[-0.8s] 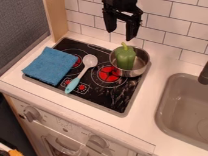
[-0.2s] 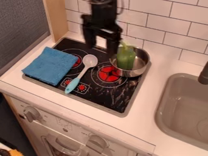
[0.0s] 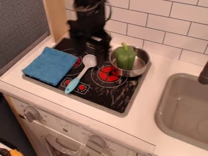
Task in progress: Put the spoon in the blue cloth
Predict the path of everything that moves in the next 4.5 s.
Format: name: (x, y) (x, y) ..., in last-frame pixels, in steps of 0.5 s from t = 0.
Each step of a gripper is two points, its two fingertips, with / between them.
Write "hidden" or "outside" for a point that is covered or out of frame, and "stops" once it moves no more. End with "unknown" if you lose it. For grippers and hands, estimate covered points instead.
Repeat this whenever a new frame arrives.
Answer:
white spoon with teal handle: (82, 73) (82, 73) (82, 73) (84, 73) (82, 71) (59, 63) (51, 61) (49, 63) stops
black robot gripper: (79, 56)/(101, 65) (69, 74)/(90, 84) (69, 80)/(90, 90) (74, 82)/(86, 87) (71, 79)/(81, 84) (48, 72)/(57, 77) (39, 68)/(50, 73) (37, 65)/(50, 70) (39, 61)/(55, 67) (47, 57)/(66, 65)

